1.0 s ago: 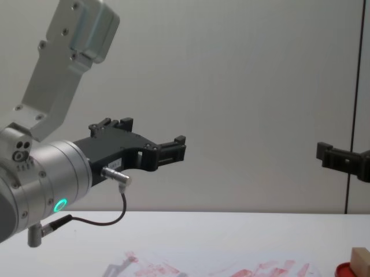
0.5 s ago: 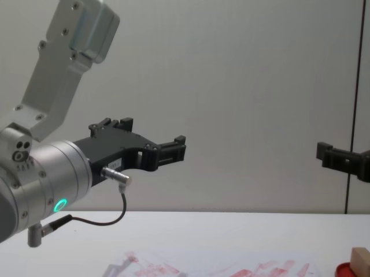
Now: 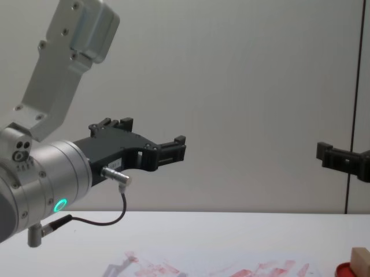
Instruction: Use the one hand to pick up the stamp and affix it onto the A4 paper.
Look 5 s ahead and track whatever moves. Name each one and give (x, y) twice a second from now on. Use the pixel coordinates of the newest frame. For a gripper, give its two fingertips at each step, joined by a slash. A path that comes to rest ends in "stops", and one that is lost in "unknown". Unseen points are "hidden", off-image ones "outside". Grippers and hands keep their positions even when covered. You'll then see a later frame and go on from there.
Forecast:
wooden block stamp: (364, 264) (364, 264) (364, 264) (364, 264) (364, 264) (364, 264) (364, 264) (364, 264) (364, 264) (361, 257) (354, 240)
right gripper: (321, 151)/(369, 138) (321, 151)/(369, 138) (326, 158)/(369, 145) (331, 165)/(369, 152) (343, 187)/(369, 174) (346, 220)/(369, 204) (344, 246)/(369, 230) (349, 254)/(369, 241) (354, 262)/(369, 252) (354, 259)/(368, 251) (347, 239)/(363, 233)

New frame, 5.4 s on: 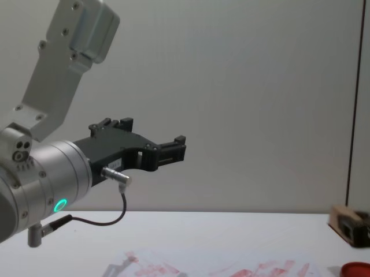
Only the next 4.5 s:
wooden block stamp: (347, 226) (311, 239) (274, 252) (279, 273) (267, 251) (270, 216) (328, 226) (363, 238) (364, 251) (366, 263)
white paper with red marks: (216, 271) (216, 271) (216, 271) (214, 273) (209, 271) (205, 269) stops
right gripper: (342, 223)/(360, 218) (307, 236)/(325, 231) (272, 250)/(290, 244) (277, 272)/(294, 271) (265, 251)/(283, 248) (270, 216)/(287, 209) (327, 226)/(339, 220) (360, 236)/(369, 229) (360, 244)/(369, 236) (359, 253)/(369, 242)

